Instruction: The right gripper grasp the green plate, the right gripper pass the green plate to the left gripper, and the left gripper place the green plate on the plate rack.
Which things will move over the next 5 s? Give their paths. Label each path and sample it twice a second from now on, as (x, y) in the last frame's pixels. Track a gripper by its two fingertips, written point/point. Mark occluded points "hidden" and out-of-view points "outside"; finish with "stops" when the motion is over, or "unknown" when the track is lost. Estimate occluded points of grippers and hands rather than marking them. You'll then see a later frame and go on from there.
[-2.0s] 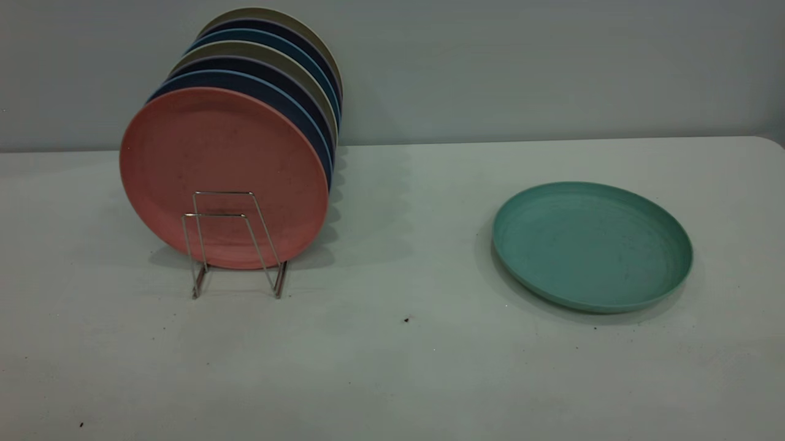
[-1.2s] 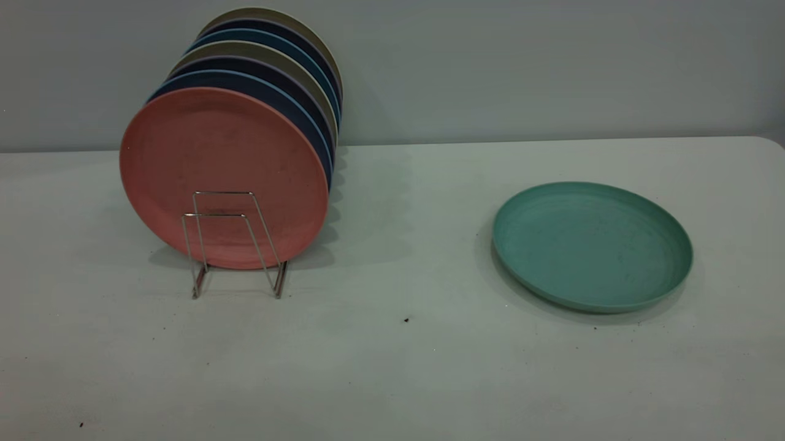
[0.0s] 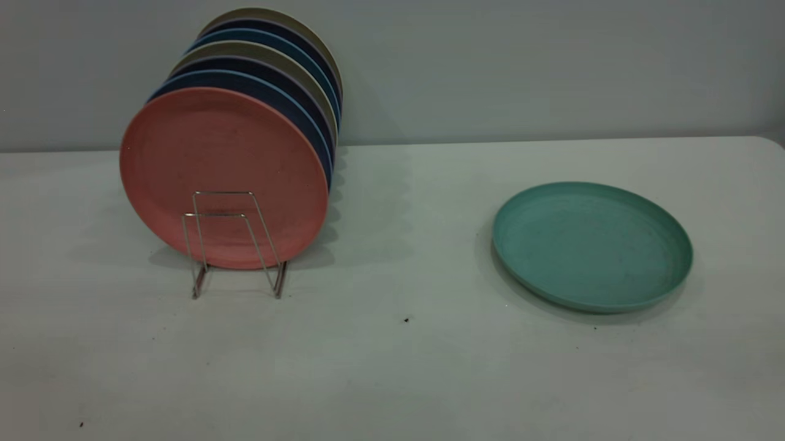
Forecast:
green plate: (592, 246) (592, 246) (592, 246) (592, 246) (592, 246) (585, 246) (546, 247) (508, 247) (472, 239) (442, 219) (445, 213)
robot's left gripper: outside outside (111, 100)/(162, 97) (321, 189)/(367, 194) (335, 189)/(382, 192) (336, 188)/(383, 190) (340, 205)/(387, 206) (354, 215)/(401, 209) (353, 221)/(400, 215) (370, 208)/(397, 201) (381, 200)/(392, 197)
robot's right gripper: outside outside (636, 212)/(683, 220) (659, 203)/(701, 218) (673, 229)/(707, 248) (654, 246)/(678, 261) (655, 260)/(656, 261) (595, 253)/(596, 254) (553, 243)/(553, 244) (516, 220)/(517, 221) (506, 208)/(519, 218)

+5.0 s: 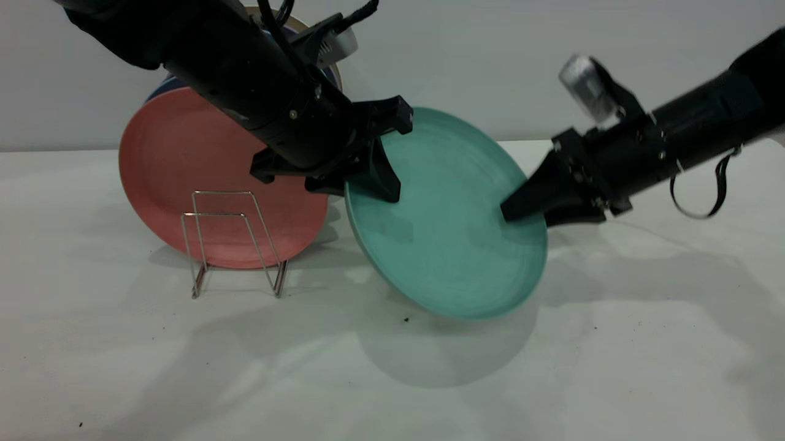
green plate: (445, 213) (387, 159) (209, 61) (142, 54) (155, 98) (169, 104) (180, 129) (198, 175) (210, 198) stops
robot's left gripper: (381, 200)/(392, 197) (366, 143)/(376, 143) outside outside (149, 30)/(146, 42) (165, 40)/(163, 51) (175, 72)/(173, 83) (186, 110)/(184, 120) (192, 102)/(188, 131) (184, 79)/(183, 113) (143, 16)/(143, 54)
robot's right gripper: (506, 208)/(519, 218) outside/(601, 31) outside outside outside outside outside outside outside outside outside

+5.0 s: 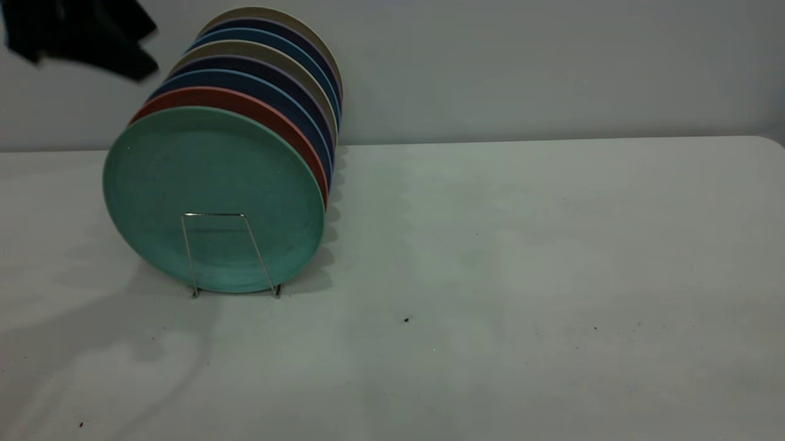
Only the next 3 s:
robot's left gripper: (149, 28)/(148, 67) outside outside outside outside outside outside

